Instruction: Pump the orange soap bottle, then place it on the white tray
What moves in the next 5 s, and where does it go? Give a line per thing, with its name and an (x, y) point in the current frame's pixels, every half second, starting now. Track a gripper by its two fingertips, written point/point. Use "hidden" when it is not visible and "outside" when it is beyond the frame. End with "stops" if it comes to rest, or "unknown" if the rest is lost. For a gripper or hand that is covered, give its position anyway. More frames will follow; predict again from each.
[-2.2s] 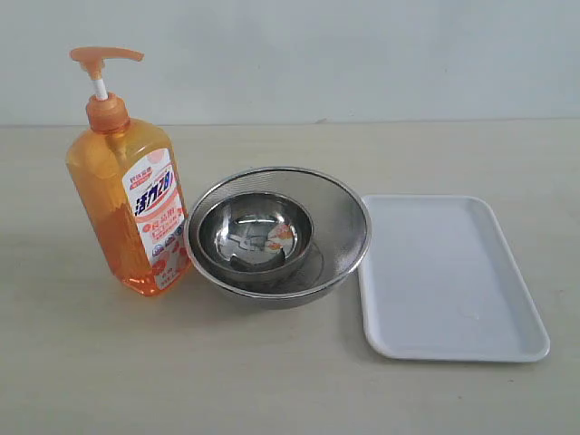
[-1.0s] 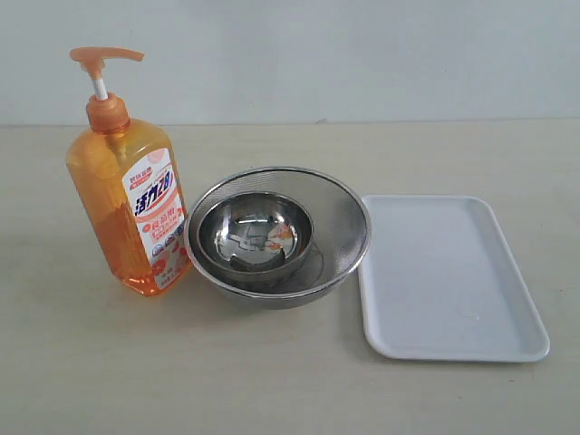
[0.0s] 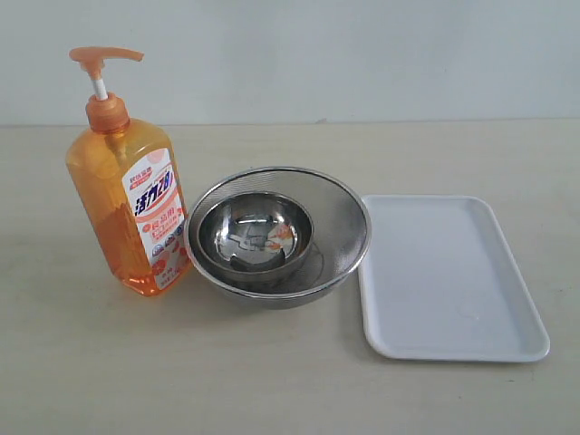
robot's left gripper: outside outside outside outside outside (51, 168)/(126, 198) (63, 159)/(137, 194) (70, 160)/(143, 193) (92, 159)/(159, 187) (110, 156)/(173, 184) (115, 152)/(158, 169)

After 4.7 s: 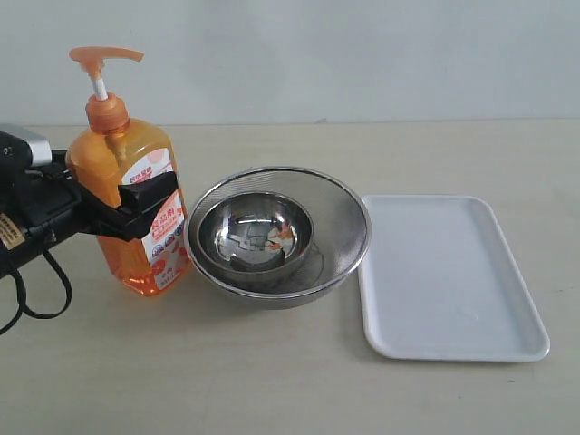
orange soap pump bottle: (129, 191) (121, 185) (117, 188) (91, 185) (101, 192) (113, 200) stops
robot's left gripper: (111, 151)/(174, 180) (115, 152)/(158, 169) (117, 154)/(159, 164) (66, 154)/(118, 168) (90, 152)/(145, 178) (106, 153)/(158, 183) stops
robot's right gripper: outside outside outside outside outside outside outside outside outside outside (350, 23)/(350, 23)

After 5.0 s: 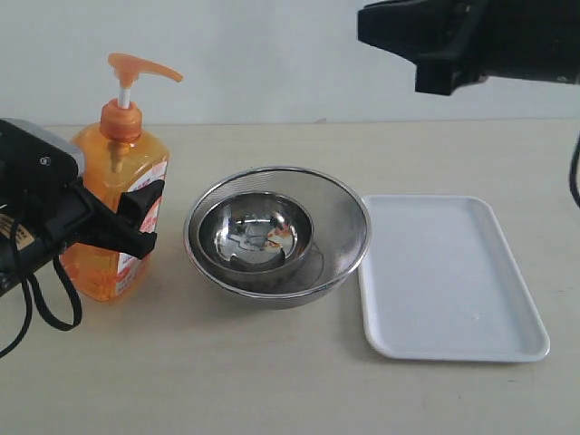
robot's left gripper: (107, 155)/(159, 184) (107, 154)/(160, 183) (110, 154)/(162, 184) (110, 154)/(162, 183) (110, 154)/(162, 183) (110, 154)/(162, 183) (110, 154)/(162, 184) (112, 154)/(163, 187) (122, 156)/(169, 196) stops
robot's right gripper: (350, 23)/(350, 23) (251, 55)/(256, 48) (182, 70)/(198, 44) (154, 110)/(168, 82) (144, 121)/(156, 95) (161, 101)/(182, 79) (141, 35)/(174, 5) (152, 13)/(153, 12) (138, 19)/(139, 19) (144, 54)/(145, 54) (156, 72)/(157, 72)

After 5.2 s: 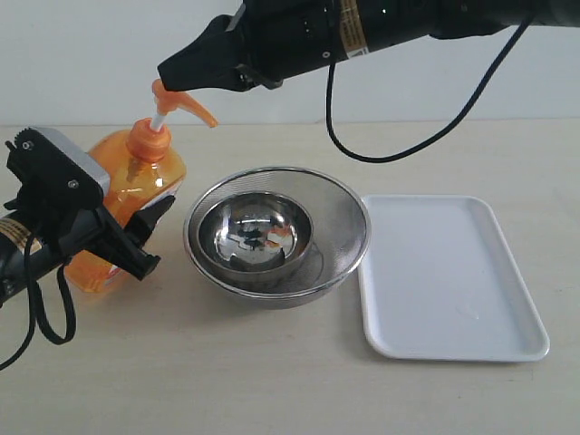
robot's right gripper: (158, 80)/(159, 79) (134, 89)/(135, 89) (138, 98)/(139, 98) (134, 101)/(135, 101) (131, 104)/(132, 104) (140, 106)/(141, 105) (160, 80)/(161, 79) (160, 90)/(161, 89) (160, 92)/(161, 92) (133, 102)/(134, 102) (130, 105)/(131, 105)

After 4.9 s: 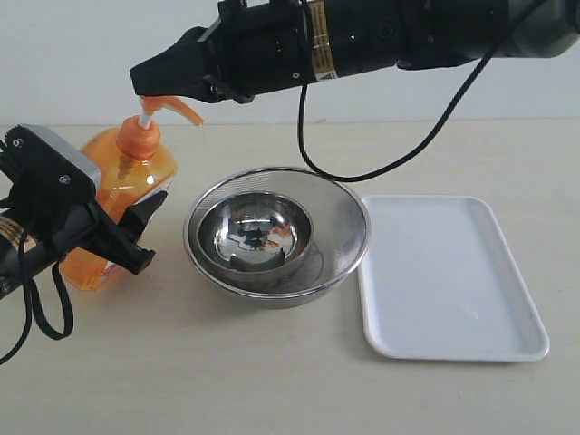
orange soap pump bottle: (117, 198) (125, 197) (127, 197) (127, 197) (123, 197) (121, 197) (123, 198) (122, 198) (117, 196) (111, 193) (109, 177)
robot's left gripper: (118, 156)/(165, 195) (126, 155)/(173, 195) (128, 155)/(175, 195) (128, 155)/(175, 193) (116, 153)/(167, 183) (112, 155)/(165, 178) (112, 157)/(165, 175) (111, 158)/(164, 174) (97, 163)/(151, 172) (95, 160)/(149, 168) (94, 157)/(148, 165)
robot's right gripper: (132, 104)/(132, 103) (146, 161)/(147, 161) (158, 48)/(159, 48) outside outside outside outside outside outside outside outside

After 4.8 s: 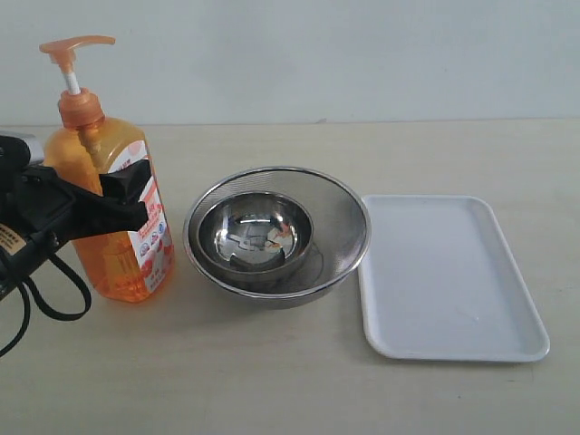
orange soap pump bottle: (109, 192) (108, 154) (108, 117) (107, 79) (228, 25) (405, 65) (464, 119) (485, 163) (484, 170) (481, 180) (478, 190)
robot's left gripper: (94, 157)/(148, 165) (94, 157)/(148, 165) (84, 127)/(141, 137) (92, 30)/(153, 46) outside outside/(490, 11) (478, 64)/(545, 93) (480, 116)/(538, 150) (479, 123)/(536, 154) (473, 139)/(528, 171) (471, 149)/(525, 181)

